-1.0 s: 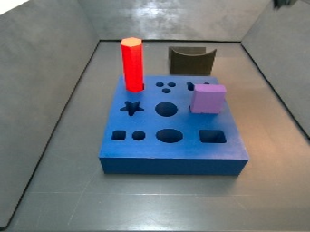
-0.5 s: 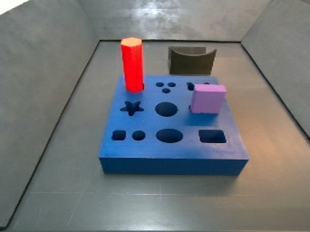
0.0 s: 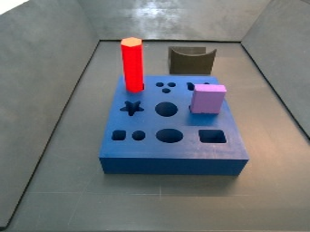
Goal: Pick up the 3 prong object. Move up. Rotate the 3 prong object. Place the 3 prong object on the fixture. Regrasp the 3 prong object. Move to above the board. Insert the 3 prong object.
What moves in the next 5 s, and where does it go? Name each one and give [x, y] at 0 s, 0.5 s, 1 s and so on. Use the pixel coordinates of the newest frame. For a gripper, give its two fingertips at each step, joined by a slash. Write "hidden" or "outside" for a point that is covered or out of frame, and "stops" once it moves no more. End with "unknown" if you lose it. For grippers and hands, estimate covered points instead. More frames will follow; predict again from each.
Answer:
red three-prong object: hidden hidden hidden [163, 3] [174, 8] [175, 11] [175, 14] [177, 16] [177, 21] [177, 28] [176, 35]
gripper: outside outside outside outside outside outside outside outside outside [186, 14]/[177, 19] [185, 31]/[177, 37]

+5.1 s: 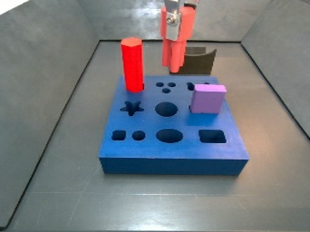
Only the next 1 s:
red three-prong object: [176, 37] [177, 44] [173, 54]
gripper: [185, 32]/[176, 38] [186, 38]/[178, 44] [180, 50]/[172, 57]

